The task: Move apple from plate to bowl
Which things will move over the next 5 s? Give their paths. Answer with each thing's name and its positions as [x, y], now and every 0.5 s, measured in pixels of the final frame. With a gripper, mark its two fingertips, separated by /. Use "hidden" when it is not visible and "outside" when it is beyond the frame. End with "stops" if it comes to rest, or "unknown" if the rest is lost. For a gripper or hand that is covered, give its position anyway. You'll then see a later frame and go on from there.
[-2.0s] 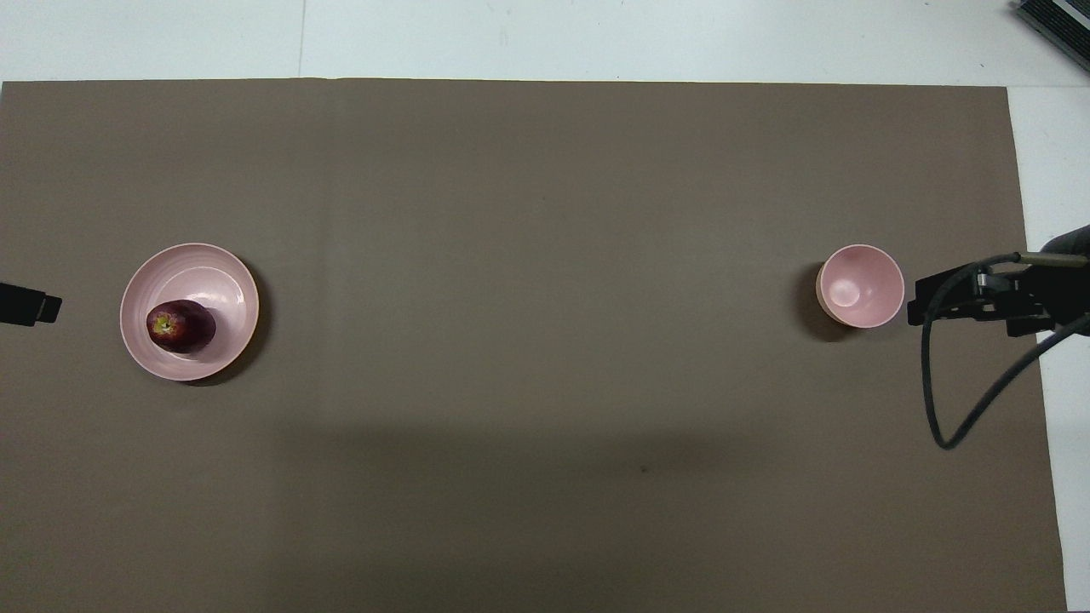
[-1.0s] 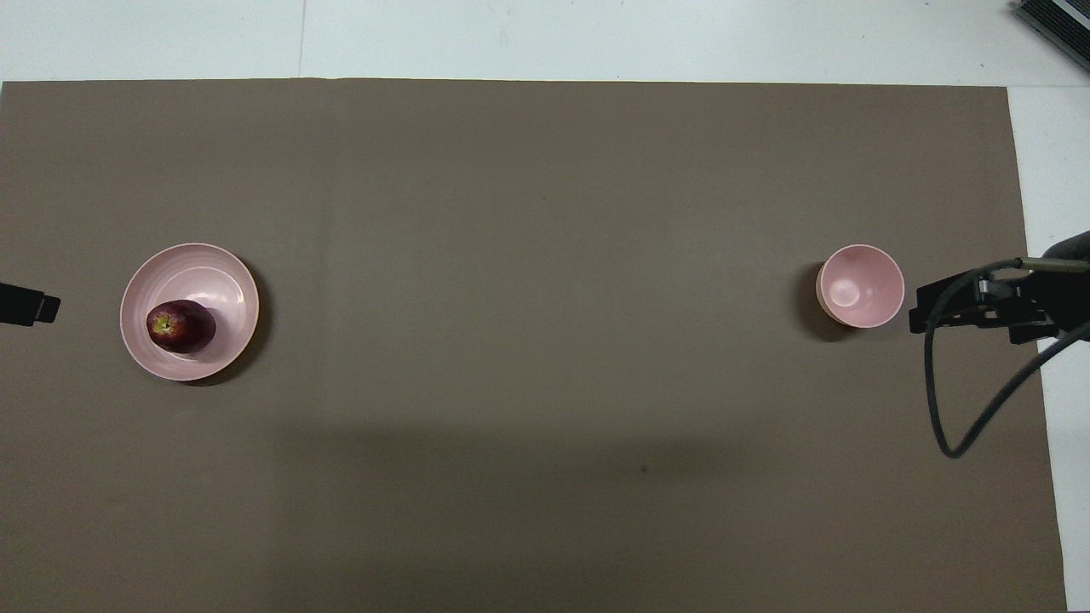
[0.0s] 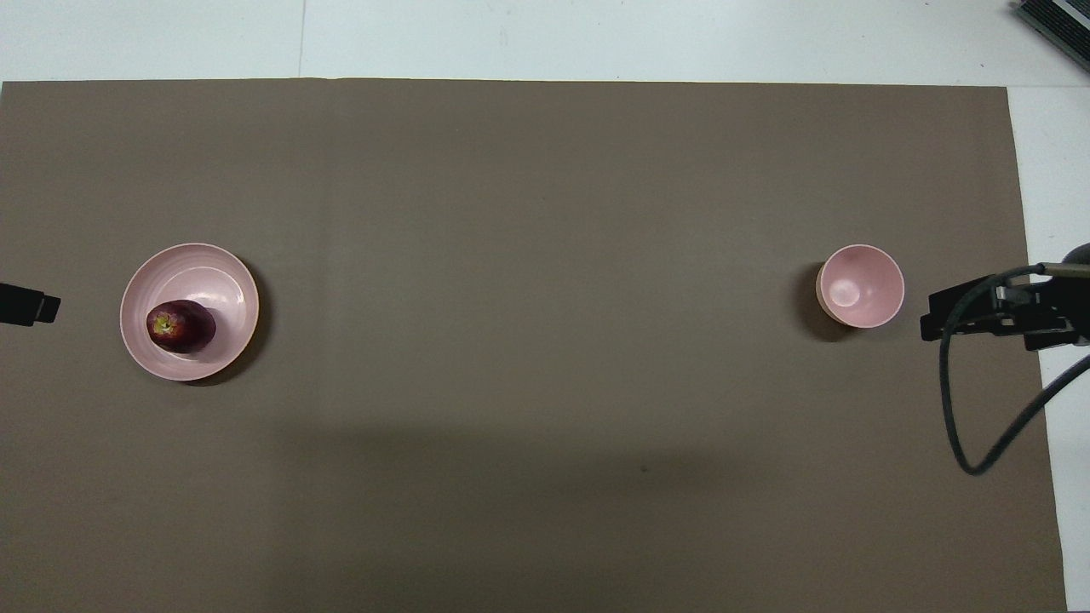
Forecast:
robot's left gripper: [46, 309]/outside [47, 309]/outside [45, 309]/outside [46, 309]/outside [73, 305]/outside [148, 305]/[71, 285] [166, 320]/[98, 300] [196, 330]/[134, 313] [206, 329]/[145, 313] [197, 322]/[149, 310] [199, 313]/[151, 301]
robot's right gripper: [1026, 339]/[928, 329] [1027, 338]/[929, 329] [1027, 338]/[929, 328] [1029, 339]/[931, 328] [1037, 339]/[940, 327] [1033, 343]/[935, 332] [1016, 352]/[921, 341] [963, 362]/[875, 342] [884, 378]/[807, 344] [776, 388]/[713, 335] [666, 386]/[623, 320]

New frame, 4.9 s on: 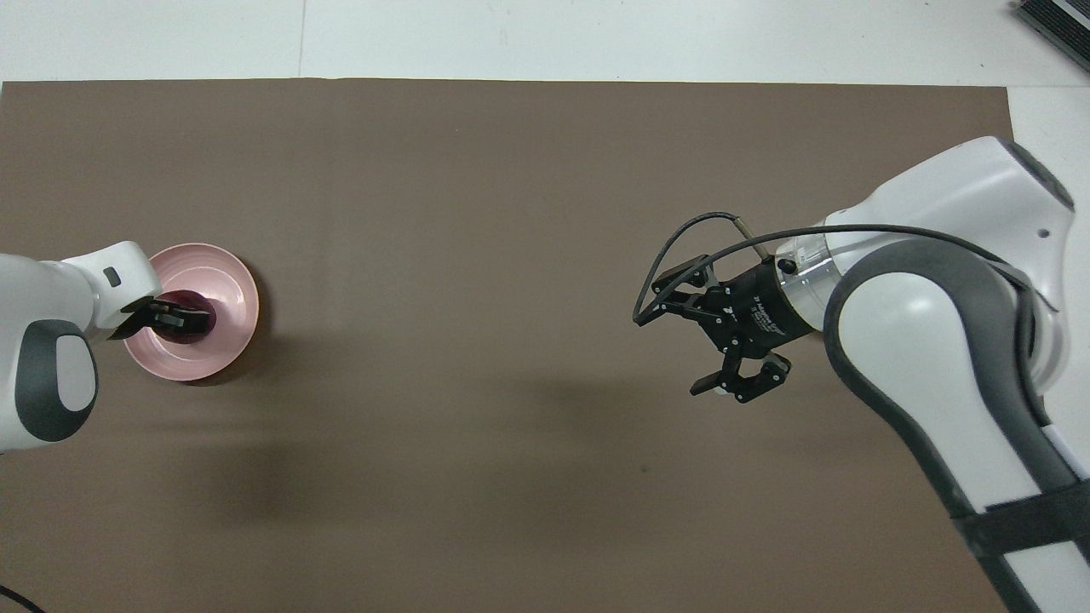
dark red apple: [182, 317] [203, 301] [271, 297] [342, 303] [393, 312] [411, 315] [425, 318] [426, 318] [435, 310] [456, 295] [514, 276]
robot's left gripper: [199, 316]/[150, 304] [218, 302]/[169, 288] [284, 291]/[240, 285] [351, 294]/[313, 294] [405, 301]/[367, 305] [424, 300]/[386, 305] [436, 304]/[398, 311] [436, 304]/[397, 311] [437, 302]/[393, 310] [427, 303]/[375, 309] [328, 310]/[263, 300]
robot's right gripper: [692, 385]/[643, 323] [609, 372]/[579, 300] [546, 355]/[532, 280] [507, 355]/[502, 282] [477, 350]/[476, 281] [443, 359]/[441, 289] [423, 354]/[428, 282] [415, 346]/[420, 287] [422, 339]/[428, 281] [444, 323]/[450, 265] [517, 307]/[507, 248]

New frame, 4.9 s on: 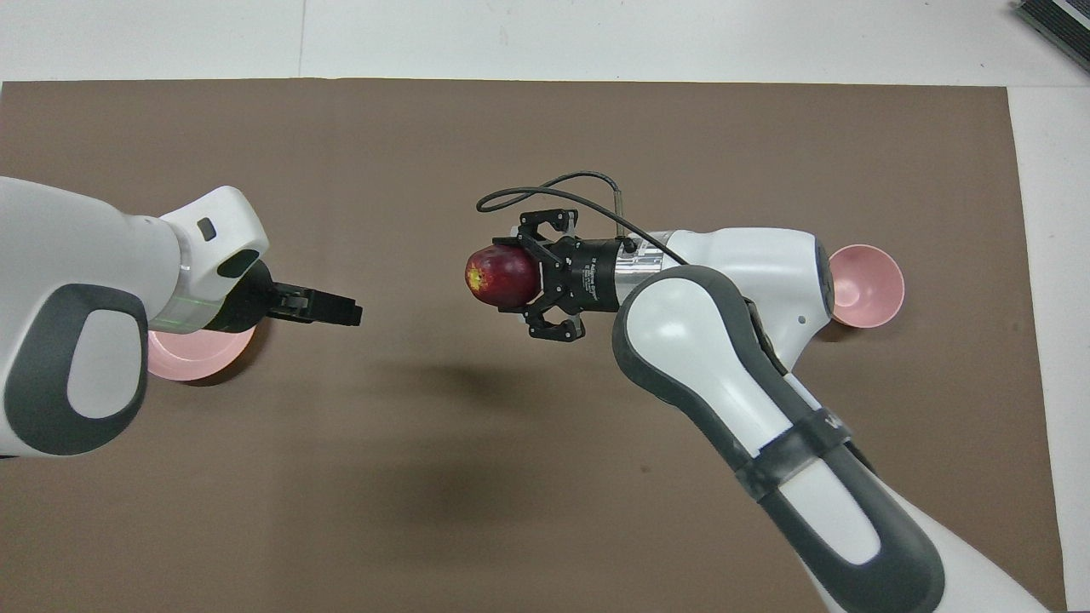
dark red apple: [502, 274] [586, 286] [697, 277] [807, 269] [893, 271] [868, 285] [865, 298] stops
robot's left gripper: [348, 313]/[286, 305] [242, 278]/[165, 265] [152, 264]/[59, 249] [104, 275]/[9, 258] [90, 276]/outside [89, 276]/outside [91, 277]/outside [98, 292]/[4, 275] [76, 295]/outside [66, 296]/outside [67, 296]/outside
robot's right gripper: [505, 304]/[499, 245] [601, 304]/[573, 253] [708, 286]/[667, 249] [833, 266]/[783, 246] [917, 263]/[864, 257] [887, 283]/[838, 278] [907, 276]/[844, 269] [980, 269]/[903, 261] [989, 298]/[899, 292] [1052, 319]/[957, 310] [1048, 318]/[953, 309]

